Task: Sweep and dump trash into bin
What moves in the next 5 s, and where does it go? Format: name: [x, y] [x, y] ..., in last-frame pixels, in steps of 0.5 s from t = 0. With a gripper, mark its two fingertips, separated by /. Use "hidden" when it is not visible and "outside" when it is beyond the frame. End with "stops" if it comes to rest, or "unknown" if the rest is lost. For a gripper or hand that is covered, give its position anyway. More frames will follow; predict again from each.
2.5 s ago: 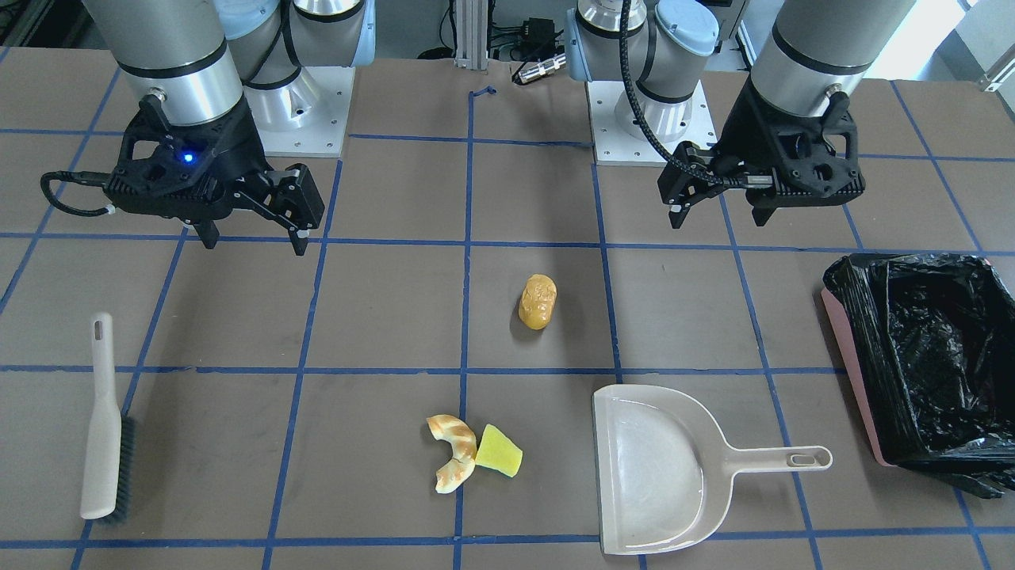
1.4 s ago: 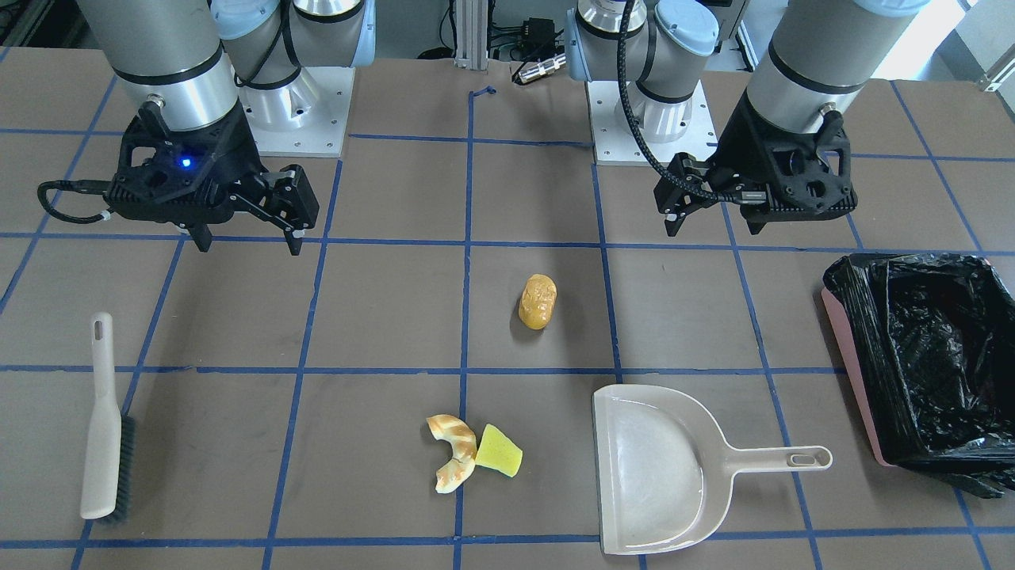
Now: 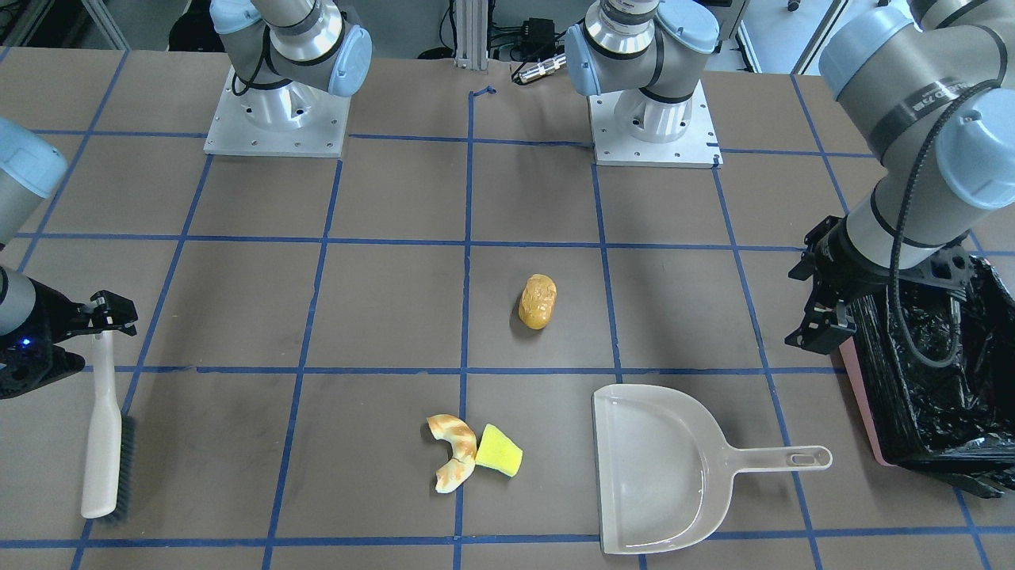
white hand brush: [105, 427] [105, 427] [105, 427] [107, 427] [112, 425] [125, 420] [205, 406] [285, 393] [367, 393] [461, 418] [517, 444]
beige dustpan: [676, 467] [676, 467] [676, 467] [676, 467] [676, 467] [670, 467] [649, 466] [629, 466] [619, 467] stops
curved croissant: [454, 453] [454, 453] [454, 453] [454, 453] [454, 453] [454, 453] [454, 453] [454, 453] [454, 453] [507, 479] [555, 502]
yellow sponge piece: [500, 451] [500, 451] [500, 451] [500, 451] [500, 451] [500, 451] [500, 451] [500, 451] [500, 451] [555, 477] [602, 494]
robot's left gripper: [795, 281]/[793, 341] [789, 353]/[797, 414] [780, 414]/[797, 476] [773, 426]/[788, 487] [772, 434]/[787, 493] [774, 456]/[781, 479] [764, 455]/[768, 478] [728, 457]/[731, 480] [716, 463]/[719, 486] stops
robot's right gripper: [131, 330]/[66, 355] [129, 335]/[76, 355] [121, 341]/[93, 352] [118, 343]/[95, 351] [109, 345]/[89, 352] [137, 331]/[116, 334] [233, 319]/[213, 317] [324, 313]/[307, 309] [403, 310]/[387, 306] [479, 336]/[463, 334] [567, 370]/[551, 370]

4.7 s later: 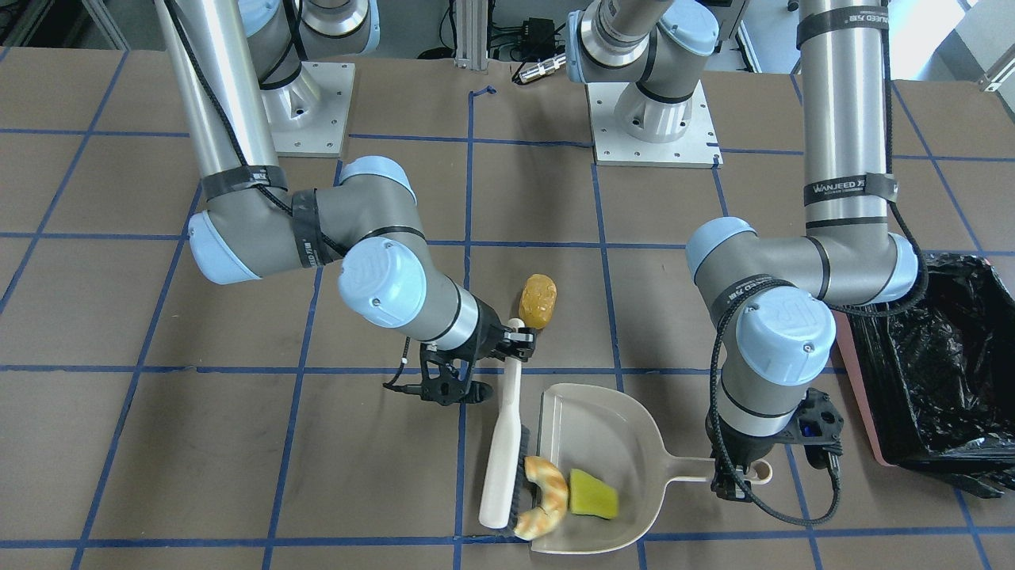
white hand brush: [506, 435] [526, 451] [521, 452] [464, 425] [437, 392] [456, 348] [477, 309] [507, 292] [536, 289] [525, 298] [450, 305]
beige dustpan: [615, 467] [615, 467] [616, 465] [619, 458] [624, 437] [636, 393] [644, 353] [633, 332] [628, 321] [626, 318] [619, 309]
orange-brown potato: [538, 301] [538, 301] [538, 301] [538, 301] [538, 301] [538, 301] [538, 301] [543, 301] [565, 297] [590, 286] [588, 273]
curved croissant: [544, 497] [564, 506] [578, 508] [580, 500] [587, 476] [599, 429] [607, 386] [598, 363] [593, 352] [592, 348] [589, 341]
yellow sponge piece: [593, 494] [609, 494] [621, 491] [624, 483] [631, 461] [642, 417] [650, 376] [639, 354] [633, 342] [631, 337] [626, 324]
robot's left gripper: [716, 467]/[718, 490] [716, 468]/[718, 491] [716, 467]/[718, 490] [715, 464]/[717, 486] [737, 445]/[739, 467] [748, 386]/[750, 405] [725, 332]/[726, 349] [715, 321]/[716, 337] stops
robot's right gripper: [524, 354]/[508, 354] [577, 374]/[561, 373] [536, 372]/[518, 371] [463, 332]/[446, 330] [466, 314]/[449, 310] [505, 271]/[491, 262] [541, 220]/[528, 211] [534, 204]/[519, 200] [541, 219]/[525, 220] [574, 235]/[558, 238] [532, 213]/[516, 213]

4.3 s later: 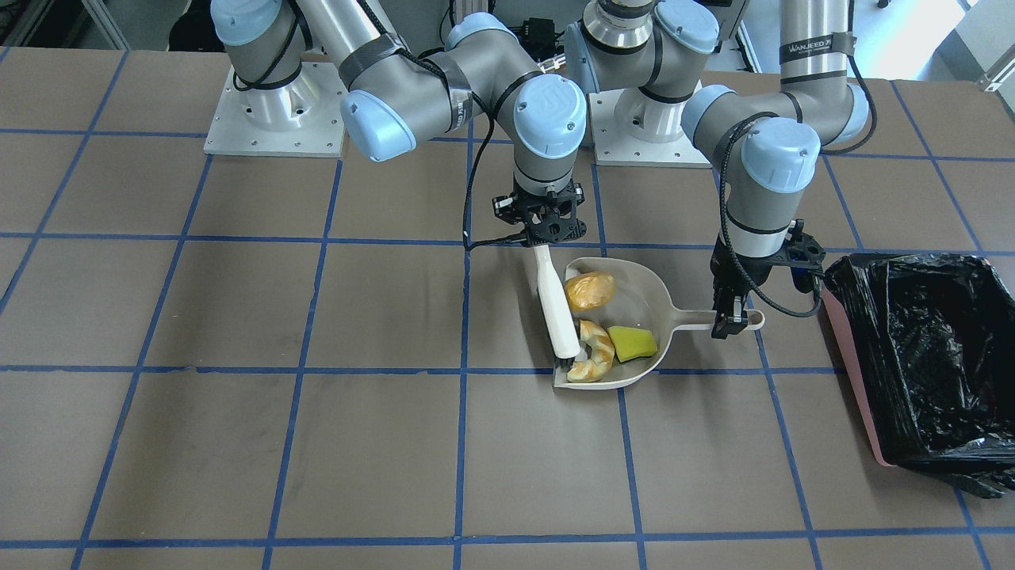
white hand brush: [553, 296] [478, 302] [403, 309] [311, 323] [170, 367] [117, 409] [104, 424] [106, 424] [108, 420] stops
beige dustpan: [628, 321] [622, 312] [616, 303] [632, 299] [734, 307] [877, 289] [962, 285] [991, 311] [997, 351] [1004, 390] [1005, 395]
orange-brown potato: [590, 291] [589, 278] [588, 265] [607, 256] [707, 261] [857, 243] [946, 243] [972, 264] [972, 294] [972, 324] [950, 325]
curved croissant: [593, 352] [590, 344] [587, 336] [607, 334] [711, 349] [854, 323] [939, 315] [963, 325] [960, 342] [957, 360] [937, 357]
yellow sponge piece: [633, 342] [628, 329] [624, 316] [642, 308] [745, 316] [887, 296] [971, 294] [998, 312] [1004, 337] [1009, 363] [989, 386]
robot's left gripper: [715, 322]/[717, 338] [714, 322]/[715, 338] [705, 316]/[706, 332] [716, 304]/[718, 323] [842, 308]/[852, 330] [993, 292]/[1008, 311] outside outside outside outside outside
robot's right gripper: [564, 230]/[549, 234] [559, 227]/[543, 229] [476, 199]/[459, 196] [353, 233]/[334, 228] [204, 278]/[184, 276] [137, 327]/[118, 326] [133, 342]/[114, 342] [135, 344]/[116, 343] [137, 346]/[112, 346] [134, 355]/[71, 353] [61, 338]/outside

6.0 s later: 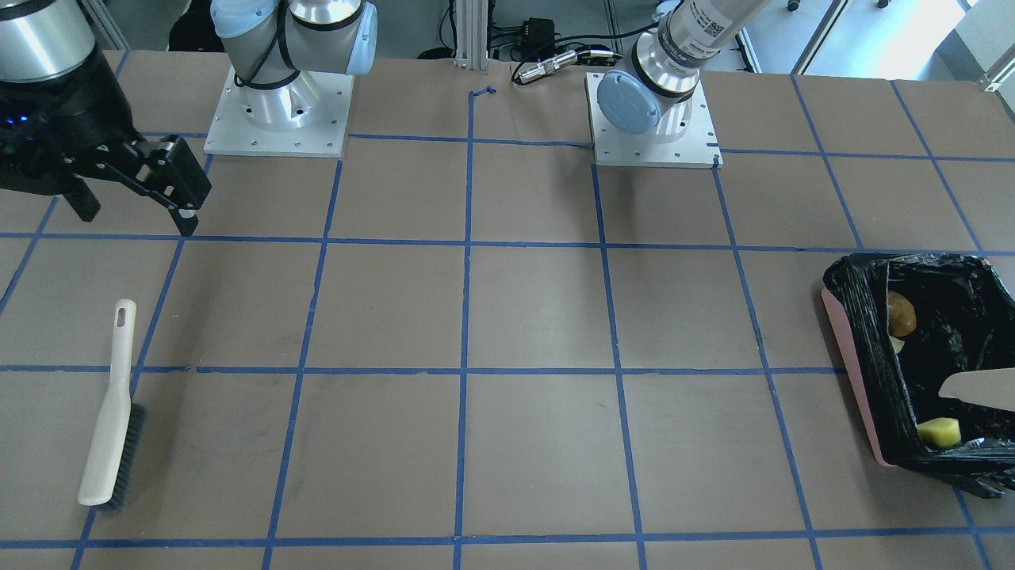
beige dustpan: [1002, 389] [945, 389] [888, 388] [831, 388] [762, 418] [706, 445] [692, 456] [679, 464] [669, 464] [663, 465] [661, 461]
robot's left gripper: outside outside outside [988, 403]/[993, 423] [878, 427]/[888, 450] [809, 446]/[812, 469] [791, 457]/[795, 481] [774, 460]/[778, 483] [768, 458]/[772, 481] [764, 456]/[769, 479] [759, 447]/[764, 470]
robot's right gripper: [196, 229]/[105, 215] [251, 218]/[161, 208] [261, 219]/[172, 211] [263, 221]/[174, 213] [272, 219]/[184, 214] [271, 228]/[183, 223] [270, 232]/[181, 227] [256, 226]/[166, 218] [232, 196]/[136, 185] [218, 236]/[125, 223] [218, 240]/[127, 228]

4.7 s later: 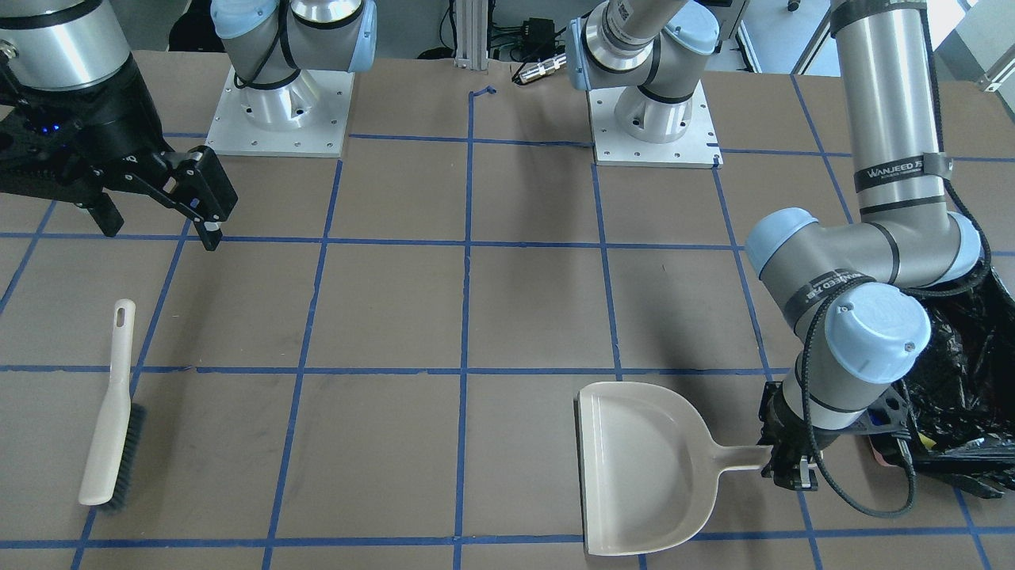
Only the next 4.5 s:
robot's left gripper: [763, 453]/[768, 476] [758, 445]/[763, 468] [761, 450]/[764, 473] [763, 452]/[767, 481] [768, 436]/[771, 478] [807, 394]/[766, 427] [801, 279]/[724, 297] [774, 223]/[699, 235] [764, 212]/[688, 219] [760, 212]/[685, 219]
robot's right gripper: [214, 245]/[122, 232] [220, 240]/[130, 228] [228, 246]/[141, 234] [234, 252]/[148, 240] [231, 249]/[144, 237] [237, 246]/[152, 235] [228, 260]/[141, 248] [229, 285]/[145, 269] [222, 278]/[141, 254] [210, 305]/[135, 271]

